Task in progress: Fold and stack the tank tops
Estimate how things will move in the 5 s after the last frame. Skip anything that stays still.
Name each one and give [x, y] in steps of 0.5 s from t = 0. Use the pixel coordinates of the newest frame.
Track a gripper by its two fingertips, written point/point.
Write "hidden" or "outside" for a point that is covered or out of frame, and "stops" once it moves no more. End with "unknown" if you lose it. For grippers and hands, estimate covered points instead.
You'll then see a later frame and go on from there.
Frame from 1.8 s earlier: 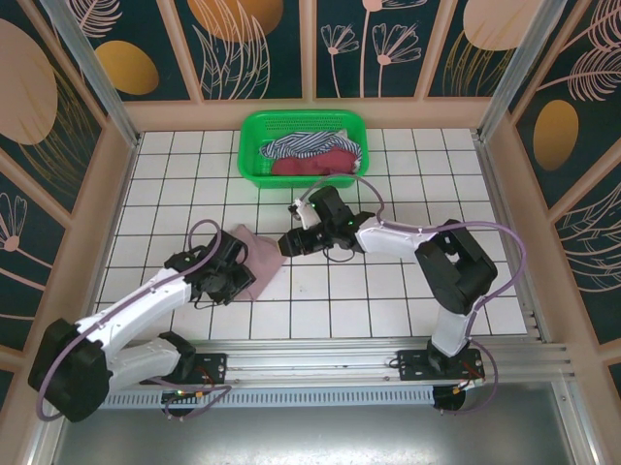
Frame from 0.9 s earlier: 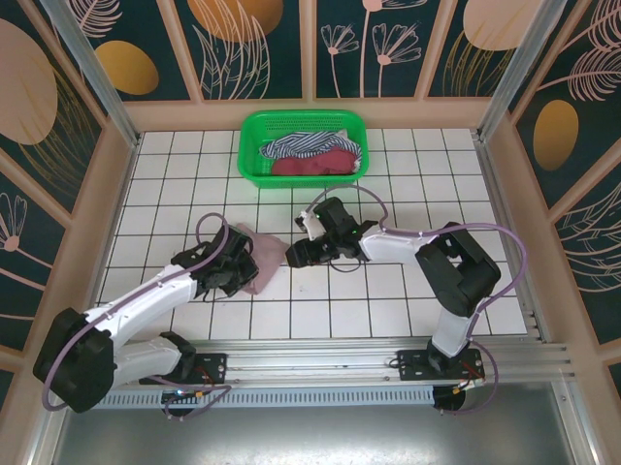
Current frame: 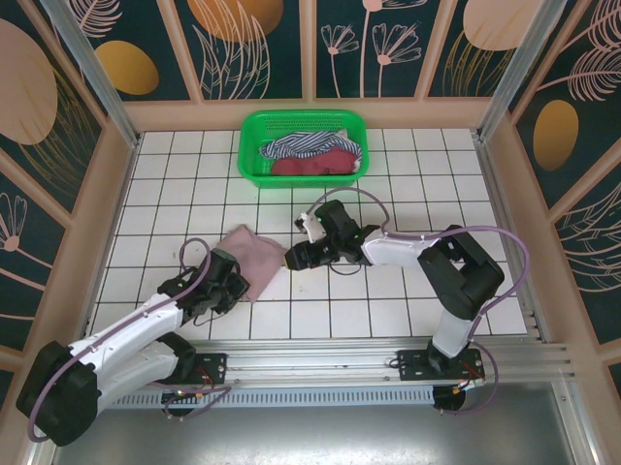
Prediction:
folded pink tank top: [250, 261] [250, 262] [250, 262] [249, 259] [240, 236] [213, 201] [197, 174] [192, 156] stops
robot's left gripper: [239, 292]/[244, 286] [228, 283]/[239, 271] [228, 291]/[241, 280] [228, 288]/[238, 280] [220, 259]/[221, 259] [190, 214]/[192, 214] [168, 174]/[171, 174] [157, 160]/[169, 159] [132, 121]/[162, 116] [244, 148]/[271, 146] [304, 150]/[327, 154]
robot's right gripper: [285, 263]/[295, 261] [289, 253]/[299, 250] [302, 232]/[315, 229] [310, 234]/[323, 232] [316, 226]/[333, 224] [331, 208]/[353, 208] [340, 204]/[363, 206] [343, 204]/[366, 207] [349, 187]/[373, 190] [362, 173]/[385, 177] [374, 175]/[398, 179]

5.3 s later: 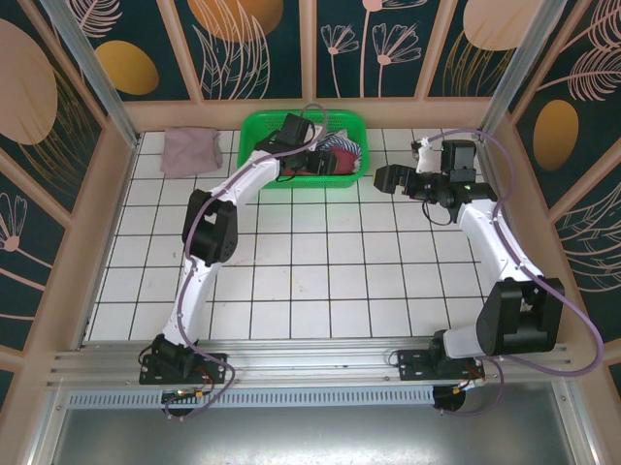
dark red tank top: [316, 164] [315, 155] [307, 123] [313, 121] [337, 195] [332, 234] [321, 230] [320, 228] [322, 227] [328, 226] [320, 199]
robot's left gripper: [312, 160]/[331, 164] [316, 158]/[316, 159] [307, 81]/[308, 81] [296, 42]/[297, 43] [351, 161]/[352, 160] [285, 196]/[291, 193] [285, 215]/[306, 208] [333, 268]/[353, 263] [342, 267]/[359, 264] [324, 249]/[324, 248] [273, 171]/[274, 171]
robot's right gripper: [375, 178]/[399, 182] [375, 178]/[399, 182] [375, 172]/[398, 177] [370, 169]/[393, 172] [378, 206]/[401, 206] [370, 241]/[390, 246] [360, 232]/[379, 236] [348, 223]/[363, 225] [351, 227]/[354, 228] [356, 220]/[357, 220] [394, 168]/[394, 168]

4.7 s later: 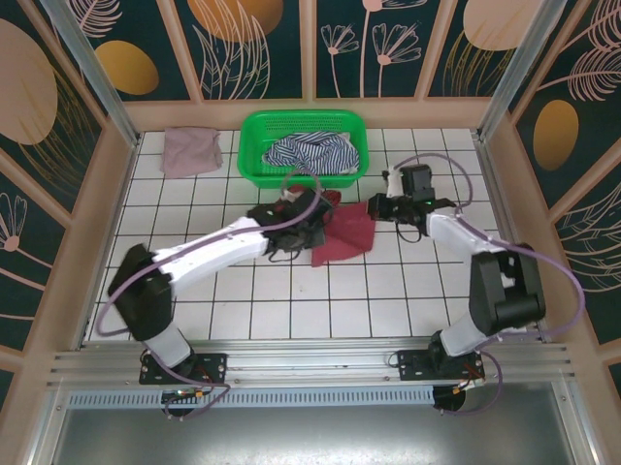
dark red tank top: [331, 226] [314, 181] [296, 158] [280, 146] [273, 161] [271, 196] [213, 184] [167, 193] [220, 226] [303, 251] [329, 260]
robot's left gripper: [312, 235]/[313, 235] [254, 148]/[254, 148] [203, 99]/[204, 99] [206, 93]/[207, 93] [215, 241]/[215, 241] [224, 234]/[224, 234] [125, 137]/[126, 137] [57, 129]/[58, 129] [183, 110]/[184, 109] [351, 193]/[351, 193] [372, 199]/[386, 201]
robot's right gripper: [368, 207]/[369, 207] [411, 142]/[412, 142] [424, 94]/[425, 94] [366, 79]/[366, 79] [371, 184]/[371, 184] [379, 214]/[379, 214] [294, 137]/[294, 137] [246, 169]/[246, 169] [291, 222]/[292, 222] [382, 288]/[382, 288] [413, 299]/[415, 303]

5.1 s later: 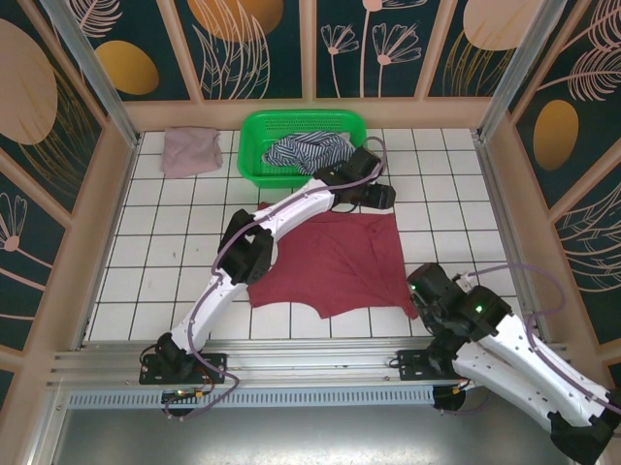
robot's left gripper: [372, 197]/[389, 199] [316, 211]/[339, 214] [273, 269]/[295, 268] [266, 281]/[287, 279] [253, 281]/[275, 279] [250, 281]/[272, 279] [241, 274]/[263, 273] [255, 242]/[276, 239] [267, 216]/[287, 216] [251, 208]/[271, 209] [247, 212]/[267, 210]
robot's right gripper: [418, 299]/[423, 307] [422, 251]/[434, 265] [373, 229]/[389, 235] [371, 225]/[380, 228] [386, 217]/[387, 217] [428, 206]/[428, 206] [426, 193]/[434, 196] [374, 256]/[382, 261] [375, 278]/[383, 282] [401, 273]/[410, 279] [379, 246]/[391, 250]

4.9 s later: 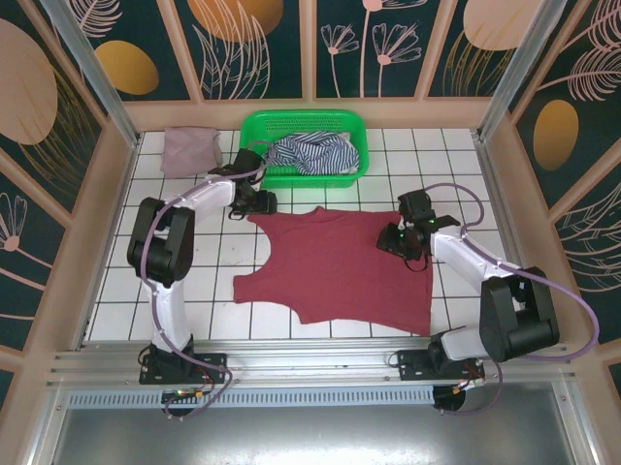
dark red tank top: [341, 267] [341, 266] [341, 266] [332, 265] [323, 264] [321, 264] [322, 264] [322, 260] stops
robot's left gripper: [250, 209]/[270, 209] [232, 278]/[253, 273] [233, 293]/[250, 288] [232, 287]/[233, 287] [214, 281]/[216, 281] [214, 279]/[217, 279] [215, 279]/[218, 278] [215, 277]/[216, 277] [224, 254]/[224, 254] [233, 247]/[233, 247] [222, 270]/[223, 270]
robot's right gripper: [382, 244]/[393, 249] [388, 276]/[410, 291] [392, 296]/[410, 315] [382, 302]/[401, 318] [368, 294]/[389, 310] [380, 320]/[398, 333] [384, 326]/[397, 336] [393, 328]/[393, 328] [401, 297]/[401, 297] [406, 288]/[406, 288] [406, 297]/[406, 298]

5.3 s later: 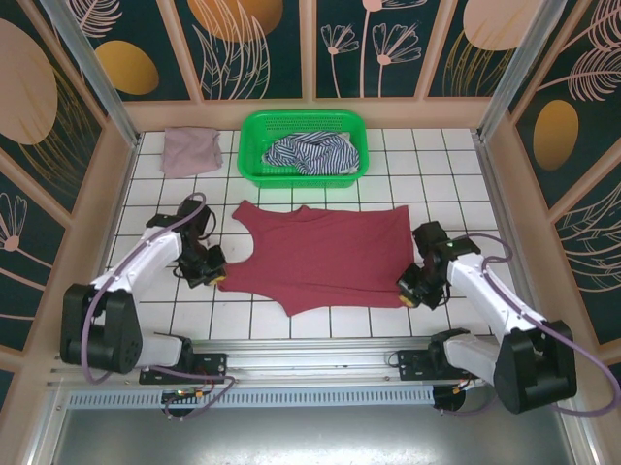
dark red tank top: [323, 257] [327, 249] [331, 243] [332, 237] stops
robot's left gripper: [219, 279]/[220, 279] [230, 258]/[231, 258] [234, 251]/[235, 250] [235, 245]/[238, 244] [229, 233]/[237, 229] [247, 237]/[260, 230] [288, 273]/[301, 266] [300, 276]/[309, 271] [309, 260]/[310, 260] [307, 245]/[308, 245] [296, 236]/[303, 232]
robot's right gripper: [405, 300]/[405, 301] [404, 280]/[404, 280] [410, 275]/[410, 275] [410, 260]/[412, 263] [409, 238]/[412, 243] [416, 224]/[422, 234] [405, 250]/[414, 263] [401, 242]/[408, 256] [401, 243]/[404, 249] stops

